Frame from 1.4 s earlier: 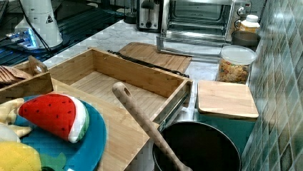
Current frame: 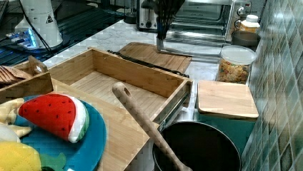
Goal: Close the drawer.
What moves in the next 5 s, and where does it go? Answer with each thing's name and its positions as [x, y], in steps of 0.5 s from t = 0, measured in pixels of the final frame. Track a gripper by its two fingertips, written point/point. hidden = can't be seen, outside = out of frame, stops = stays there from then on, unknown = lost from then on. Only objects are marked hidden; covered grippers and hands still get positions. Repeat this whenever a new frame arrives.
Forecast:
wooden drawer with black handle: [121, 92] [121, 92] [119, 93] [114, 97] [108, 101] [100, 107] [79, 123] [71, 130] stops
black robot gripper: [160, 39]/[163, 39] [152, 55]/[155, 55] [146, 66]/[148, 66] [141, 69]/[144, 70] [137, 72]/[140, 73] [129, 77]/[133, 78] [109, 92]/[112, 93] [100, 98]/[104, 99] stops

